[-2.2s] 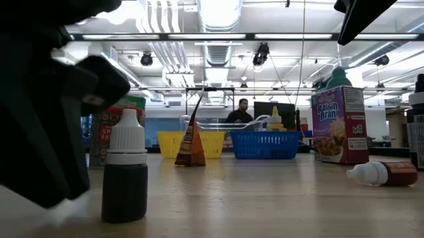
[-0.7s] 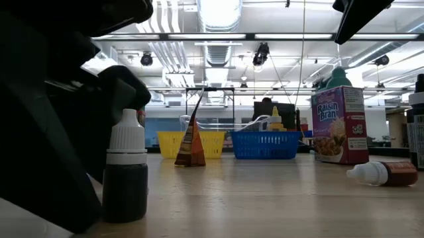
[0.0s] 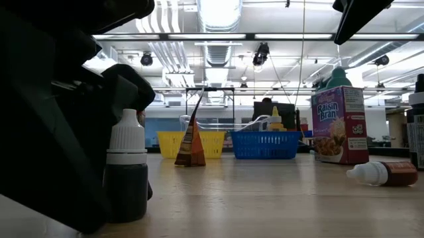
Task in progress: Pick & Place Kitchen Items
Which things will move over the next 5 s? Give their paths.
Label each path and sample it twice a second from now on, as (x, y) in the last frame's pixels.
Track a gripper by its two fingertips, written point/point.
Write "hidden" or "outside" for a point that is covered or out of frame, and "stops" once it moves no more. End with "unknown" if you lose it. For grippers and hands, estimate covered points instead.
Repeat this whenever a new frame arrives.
dark dropper bottle with white cap: (125, 169) (125, 169) (129, 169) (131, 168) (140, 166) (142, 165) (142, 165) (142, 165) (143, 164) (153, 152) (189, 104)
robot's left gripper: (141, 202)/(104, 222) (145, 200)/(114, 217) (148, 199)/(123, 213) (150, 195)/(127, 208) (157, 184)/(137, 192) (152, 202)/(133, 215) (155, 208)/(137, 223) (153, 211)/(134, 227) (150, 208)/(133, 220) (163, 185)/(148, 193) (205, 135)/(196, 136)
robot's right gripper: (339, 42)/(337, 44) (339, 42)/(338, 43) (326, 33)/(324, 36) outside/(311, 4) (305, 13)/(295, 27) outside outside/(289, 6) (241, 1)/(230, 29) outside/(198, 23) (180, 3)/(188, 39) (179, 47)/(187, 65)

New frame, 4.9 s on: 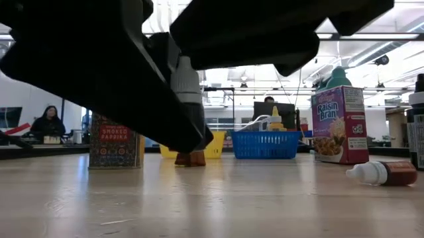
dark dropper bottle with white cap: (188, 106) (192, 95) (198, 89) (201, 90) (217, 94) (273, 94) (257, 94) (242, 93) (238, 105) (238, 107) (238, 100)
robot's left gripper: (203, 141)/(194, 143) (211, 125)/(202, 125) (217, 122)/(210, 121) (217, 122)/(210, 122) (210, 126)/(195, 128) (171, 106)/(161, 110) (196, 83)/(195, 87) (225, 92)/(228, 87) (192, 65)/(188, 50) (188, 65)/(183, 49) (187, 65)/(181, 48)
robot's right gripper: (176, 41)/(184, 61) (178, 48)/(187, 67) (185, 63)/(188, 69) (185, 63)/(188, 69) (187, 66)/(189, 71) (267, 70)/(267, 70) (255, 55)/(257, 56) (239, 79)/(241, 80) (233, 104)/(236, 104) (234, 101)/(237, 101) (236, 94)/(239, 94)

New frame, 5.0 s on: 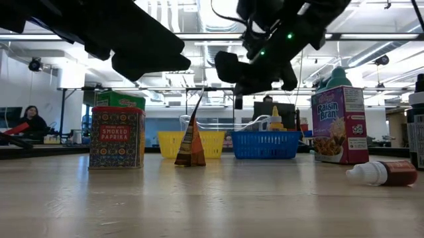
dark dropper bottle with white cap: (238, 100) (236, 120) (241, 128) (243, 144) (242, 147) hidden hidden hidden hidden hidden hidden
robot's left gripper: (187, 65)/(181, 48) (184, 65)/(177, 47) (184, 65)/(177, 47) (184, 65)/(177, 47) (183, 66)/(176, 47) (183, 66)/(176, 47) (183, 65)/(176, 47) (183, 66)/(175, 47) (179, 72)/(171, 54) (180, 66)/(171, 47) (180, 57)/(171, 36)
robot's right gripper: (236, 94)/(239, 94) (233, 113)/(237, 113) (238, 118)/(242, 118) (239, 132)/(242, 132) (238, 135)/(243, 135) (239, 136)/(243, 136) (238, 137)/(244, 137) (235, 128)/(240, 128) (233, 86)/(239, 86) outside outside/(403, 91)

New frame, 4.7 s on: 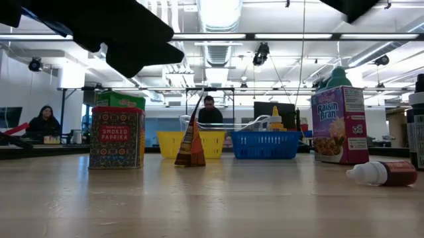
red dropper bottle with white cap: (384, 174) (384, 174) (384, 174) (384, 174) (384, 174) (384, 174) (384, 174) (383, 174) (381, 174) (370, 166) (352, 145)
robot's left gripper: (181, 58)/(171, 37) (178, 62)/(167, 43) (177, 63)/(167, 44) (177, 63)/(167, 44) (177, 63)/(167, 44) (177, 63)/(167, 44) (177, 63)/(167, 44) (177, 63)/(167, 44) (177, 63)/(167, 44) (177, 63)/(167, 44) (181, 60)/(174, 43)
robot's right gripper: (352, 15)/(345, 21) outside/(407, 114) outside/(400, 147) outside/(387, 163) (403, 174)/(369, 170) (397, 182)/(365, 177) (384, 181)/(361, 177) (378, 179)/(355, 175) (381, 187)/(357, 181) (365, 182)/(353, 179) (320, 96)/(311, 99)

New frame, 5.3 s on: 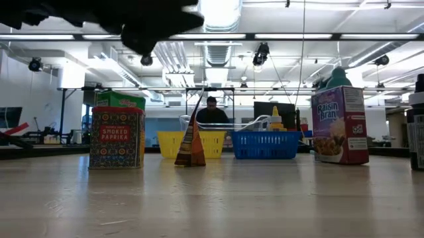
red dropper bottle with white cap: hidden hidden (204, 155) (175, 161) stops
orange snack pouch: (191, 137) (191, 137) (191, 137) (191, 137) (191, 137) (191, 137) (191, 137) (189, 136) (177, 134) (156, 132) (156, 132)
robot's left gripper: (201, 23)/(196, 2) outside outside outside (145, 22)/(144, 10) (142, 24)/(141, 10) stops
robot's right gripper: outside outside outside (261, 36)/(259, 41) (200, 133)/(203, 134) (180, 174)/(188, 170) (187, 174)/(193, 171) (184, 142)/(192, 140) (166, 120)/(172, 122) (163, 148)/(171, 146) (159, 149)/(166, 149)

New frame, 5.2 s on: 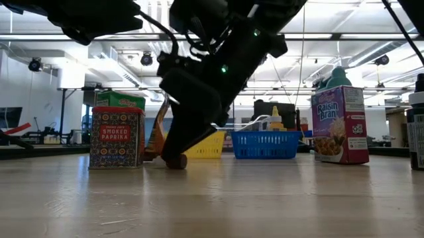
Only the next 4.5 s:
red dropper bottle with white cap: (173, 161) (173, 161) (172, 161) (172, 161) (172, 161) (173, 157) (174, 152) (181, 102) hidden hidden
robot's left gripper: (141, 24)/(139, 11) (141, 24)/(139, 11) (141, 25)/(139, 12) (141, 25)/(138, 11) (141, 24)/(138, 11) (141, 24)/(138, 10) (141, 25)/(137, 11) (140, 28)/(136, 14) (144, 17)/outside outside
robot's right gripper: (163, 154)/(170, 153) (161, 154)/(168, 153) (157, 180)/(165, 176) (161, 179)/(168, 176) (165, 180)/(171, 177) (166, 180)/(170, 178) (166, 156)/(169, 154) (164, 119)/(167, 118) outside outside

